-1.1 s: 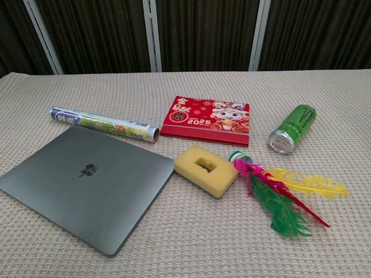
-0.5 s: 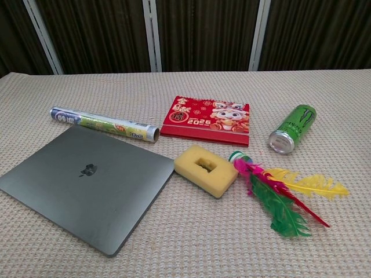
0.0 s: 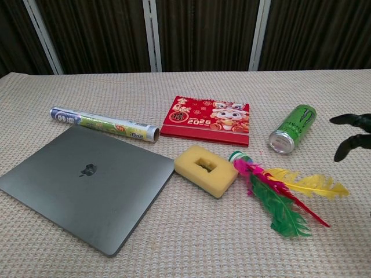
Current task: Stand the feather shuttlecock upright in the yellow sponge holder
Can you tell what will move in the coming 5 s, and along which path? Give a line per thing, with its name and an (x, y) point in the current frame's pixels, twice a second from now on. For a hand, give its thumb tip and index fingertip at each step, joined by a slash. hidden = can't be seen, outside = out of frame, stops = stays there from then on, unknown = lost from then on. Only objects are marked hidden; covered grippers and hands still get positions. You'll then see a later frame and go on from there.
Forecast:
multicolored feather shuttlecock: (281, 190) (281, 190) (281, 190) (277, 187) (261, 179) (247, 168) (230, 155) (223, 139) (226, 123) (231, 116) (235, 116)
five-fingered robot hand: (370, 214)/(336, 160) (325, 218)/(293, 172) (319, 205)/(302, 178) (309, 192)/(305, 178) (281, 179)/(279, 167) (255, 160)/(250, 151) (231, 139)/(222, 130) (223, 116)/(214, 106) (227, 94)/(220, 85) (251, 61)/(246, 42) (288, 25)/(284, 0)

